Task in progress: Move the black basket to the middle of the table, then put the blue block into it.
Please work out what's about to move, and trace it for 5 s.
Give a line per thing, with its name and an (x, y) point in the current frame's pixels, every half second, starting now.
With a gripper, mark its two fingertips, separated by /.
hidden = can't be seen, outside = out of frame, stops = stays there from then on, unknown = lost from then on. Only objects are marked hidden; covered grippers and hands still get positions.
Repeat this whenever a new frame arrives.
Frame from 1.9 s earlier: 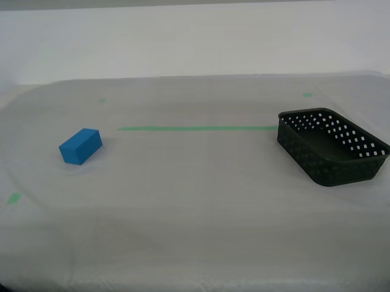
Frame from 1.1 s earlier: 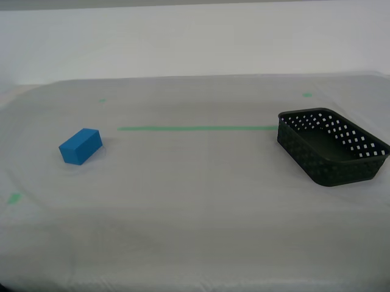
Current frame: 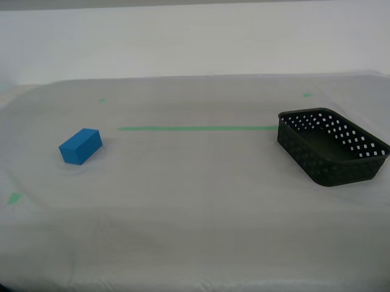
right gripper: outside outside outside outside outside outside outside (383, 35)/(387, 36) (377, 42)/(382, 44) (380, 47)/(384, 48) (382, 49)/(389, 49)

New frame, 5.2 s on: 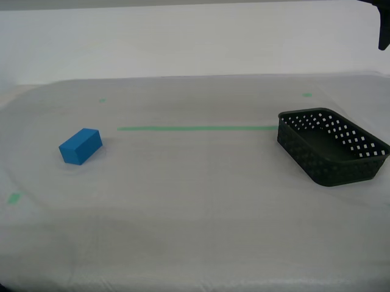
right gripper: (381, 49)/(389, 50) (372, 48)/(389, 50) (362, 48)/(389, 49) (357, 59)/(389, 61) (350, 87)/(387, 87) (345, 103)/(382, 103) (341, 109)/(378, 109) (341, 111)/(379, 111) (340, 126)/(377, 125) (335, 144)/(369, 141) (336, 145)/(367, 142)

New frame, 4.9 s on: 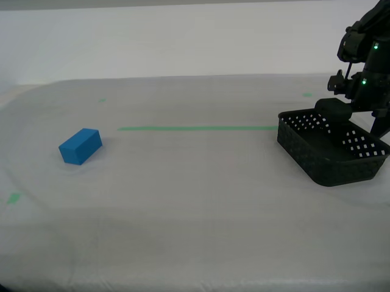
black perforated basket: (330, 147) (330, 147) (330, 147) (326, 144) (325, 130) (326, 116) (327, 105) (328, 95) (329, 90) (311, 60) (291, 38)
right gripper: (335, 145)/(369, 142) (340, 145)/(362, 142) (346, 144)/(353, 143) (345, 140)/(348, 140) (344, 127)/(348, 127) (346, 115)/(350, 115) (347, 104)/(351, 104) (349, 95)/(352, 95) (352, 87)/(356, 87) (335, 59)/(339, 60) (316, 38)/(319, 39)

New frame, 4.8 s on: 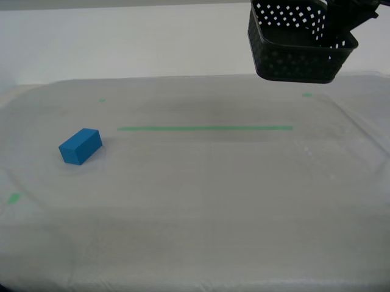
black perforated basket: (299, 40) (281, 36) (259, 37) (228, 56) (213, 89) (210, 114) (210, 114) (211, 114) (211, 114) (210, 118) (210, 119)
right gripper: (324, 39)/(328, 40) (305, 38)/(308, 38) (282, 39)/(286, 40) (252, 57)/(255, 58) (235, 89)/(239, 90) (233, 114)/(236, 114) (233, 114)/(237, 114) (234, 114)/(237, 114) (233, 114)/(238, 114) (226, 114)/(242, 115) (222, 111)/(245, 113)

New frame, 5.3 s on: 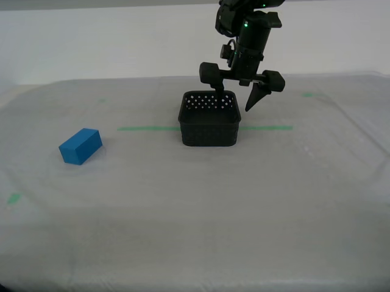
right gripper: (219, 109)/(246, 111) (215, 95)/(245, 98) (213, 84)/(246, 86) (224, 53)/(257, 57) (241, 33)/(275, 38) (267, 31)/(302, 35) (291, 32)/(326, 34) (299, 43)/(333, 45) (306, 54)/(341, 56) (310, 58)/(346, 61) (310, 58)/(346, 61)

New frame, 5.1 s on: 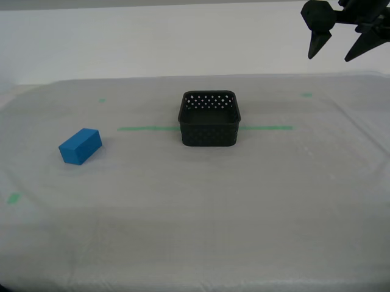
left gripper: outside outside outside outside (23, 13)/(27, 13) (16, 25)/(21, 24) (12, 54)/(17, 54) (19, 83)/(24, 83) (36, 101)/(41, 100) (52, 109)/(58, 108) (58, 110)/(68, 110)

